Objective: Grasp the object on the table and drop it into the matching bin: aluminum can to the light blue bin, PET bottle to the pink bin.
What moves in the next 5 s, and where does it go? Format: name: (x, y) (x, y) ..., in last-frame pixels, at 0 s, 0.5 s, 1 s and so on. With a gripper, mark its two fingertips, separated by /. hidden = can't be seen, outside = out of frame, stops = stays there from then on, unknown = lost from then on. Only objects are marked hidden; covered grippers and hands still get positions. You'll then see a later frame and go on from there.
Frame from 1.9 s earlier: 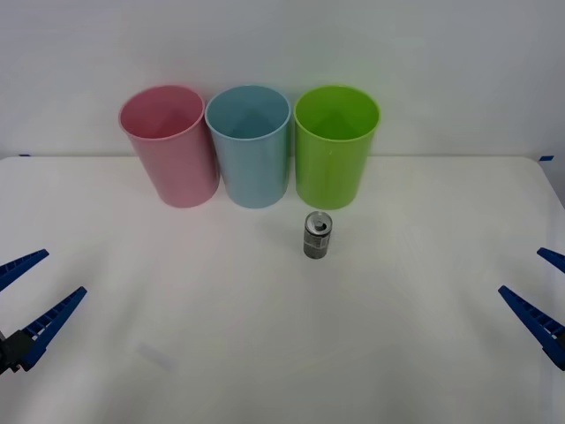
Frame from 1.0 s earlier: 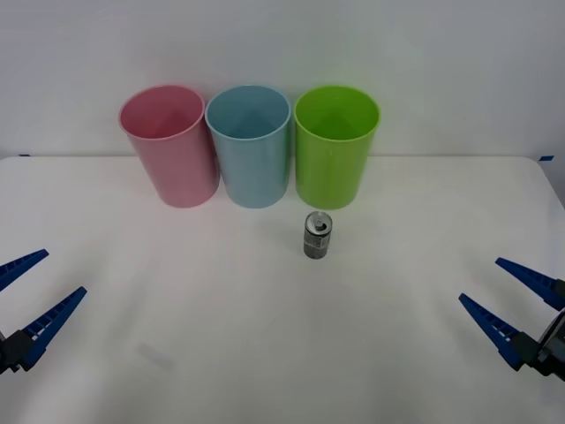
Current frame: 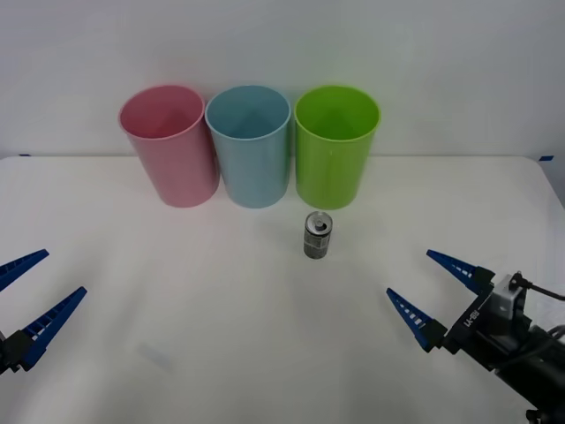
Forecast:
black aluminum can: (317, 235) (317, 235) (317, 235) (317, 235) (317, 235) (317, 235) (317, 235) (313, 236) (316, 238) (332, 236) (345, 226)
robot's right gripper: (393, 288)/(430, 254) (360, 280)/(396, 248) (335, 271)/(371, 241) (319, 263)/(355, 235) (304, 254)/(340, 227) (290, 246)/(325, 220) (285, 245)/(320, 220) (298, 234)/(306, 228) (304, 231)/(306, 229) (320, 230)/(322, 228) (330, 217)/(333, 215)

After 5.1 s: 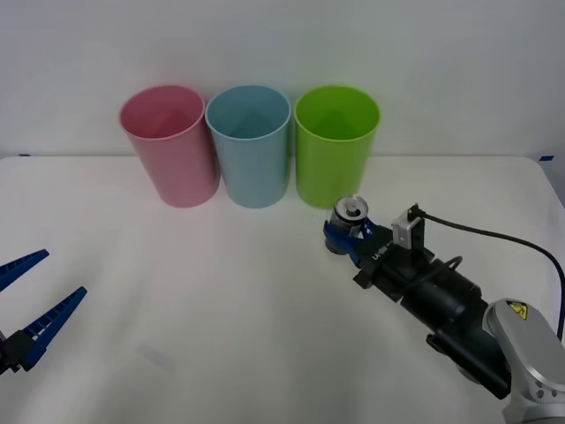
black aluminum can: (346, 224) (348, 193) (338, 150) (322, 115) (308, 88) (300, 71) (287, 67) (270, 71) hidden hidden hidden
robot's right gripper: (331, 214)/(333, 212) (330, 180)/(332, 178) (322, 141)/(325, 139) (300, 102)/(303, 101) (287, 76)/(291, 75) (287, 60)/(291, 59) (280, 58)/(283, 57) (258, 63)/(261, 62) (245, 67)/(249, 66) (240, 68)/(248, 67) (221, 72)/(267, 61)

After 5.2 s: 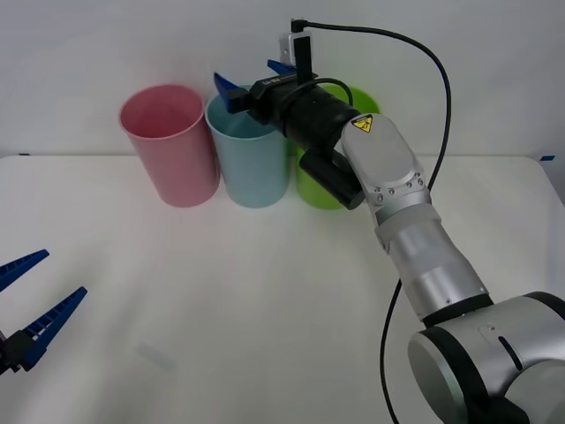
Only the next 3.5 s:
robot's right gripper: (217, 72)/(265, 62) (194, 76)/(241, 64) (202, 91)/(247, 73) (272, 135)/(311, 108) (333, 190)/(370, 154) (384, 239)/(423, 199) (424, 284)/(461, 242) (451, 316)/(485, 269)

